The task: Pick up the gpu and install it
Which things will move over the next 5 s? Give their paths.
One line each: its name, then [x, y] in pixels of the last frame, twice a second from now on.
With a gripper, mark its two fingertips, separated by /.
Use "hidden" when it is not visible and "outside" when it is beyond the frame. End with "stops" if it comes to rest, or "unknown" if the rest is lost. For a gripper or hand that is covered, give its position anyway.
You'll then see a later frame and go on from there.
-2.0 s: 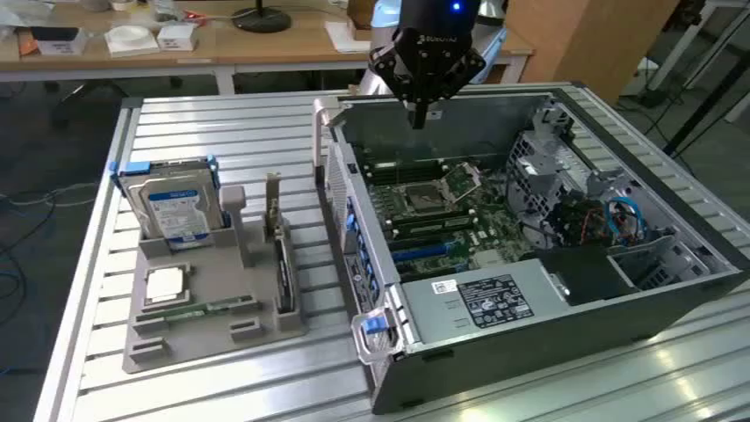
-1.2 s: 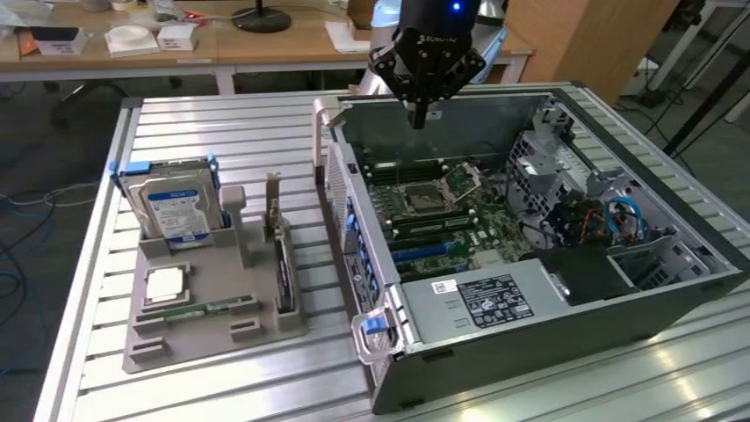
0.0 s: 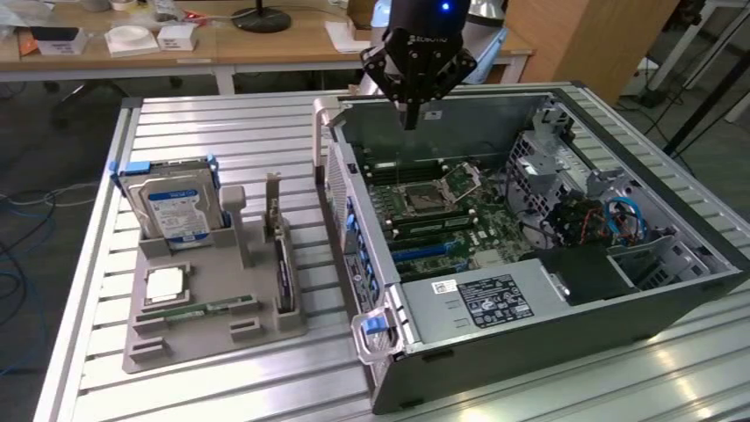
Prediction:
gripper: [404, 123]/[403, 123] [399, 124]/[398, 124] [394, 124]/[393, 124] [390, 125]/[389, 125] [385, 125]/[384, 125] [380, 126]/[379, 126] [375, 126]/[374, 126] [369, 127]/[369, 127] [364, 127]/[363, 127] [359, 128]/[358, 128] [353, 128]/[352, 128]

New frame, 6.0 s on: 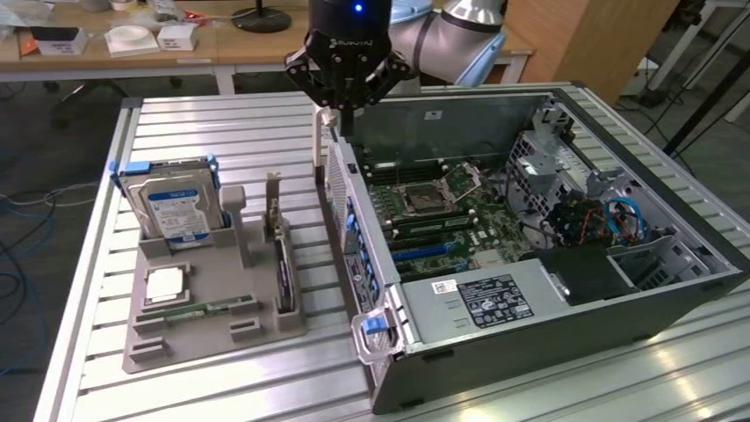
gripper: [342, 129]/[341, 130] [335, 130]/[335, 130] [329, 131]/[328, 131] [323, 131]/[322, 131] [316, 132]/[315, 132] [309, 133]/[309, 133] [303, 133]/[302, 133] [297, 134]/[296, 134] [291, 135]/[290, 135] [284, 135]/[284, 135] [278, 136]/[277, 136]

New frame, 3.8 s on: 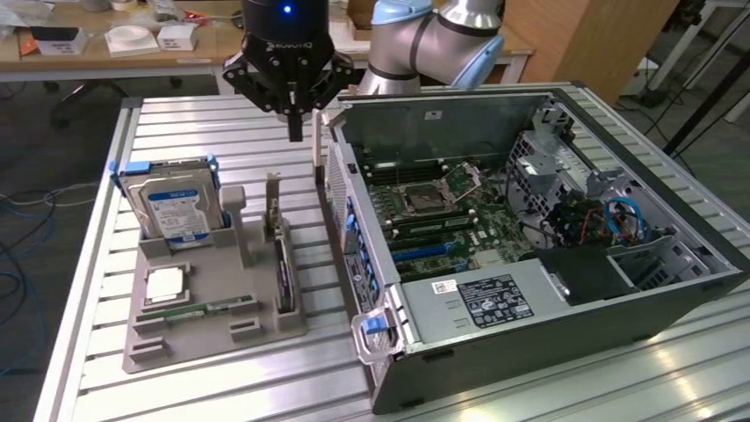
gripper: [293, 134]/[293, 134] [287, 135]/[286, 135] [280, 136]/[280, 136] [274, 136]/[273, 136] [267, 137]/[267, 137] [261, 138]/[260, 138] [254, 138]/[254, 138] [248, 139]/[247, 139] [241, 140]/[241, 140] [235, 140]/[234, 140] [228, 141]/[228, 141]

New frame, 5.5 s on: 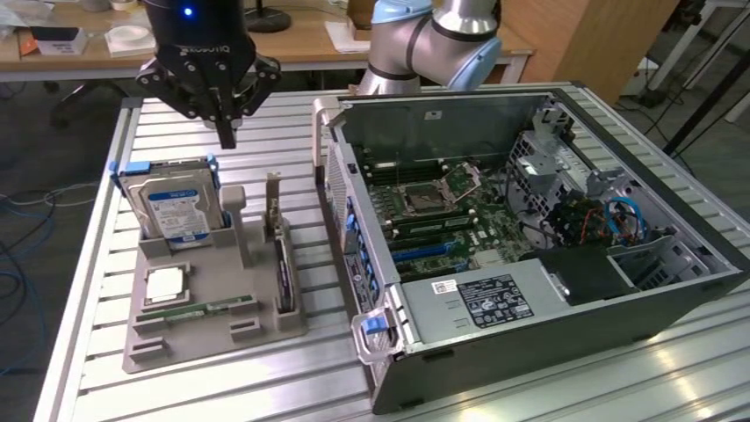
gripper: [229, 141]/[228, 141] [233, 141]/[232, 141] [233, 141]/[232, 141] [233, 141]/[232, 141] [237, 140]/[229, 141] [247, 140]/[218, 141] stops

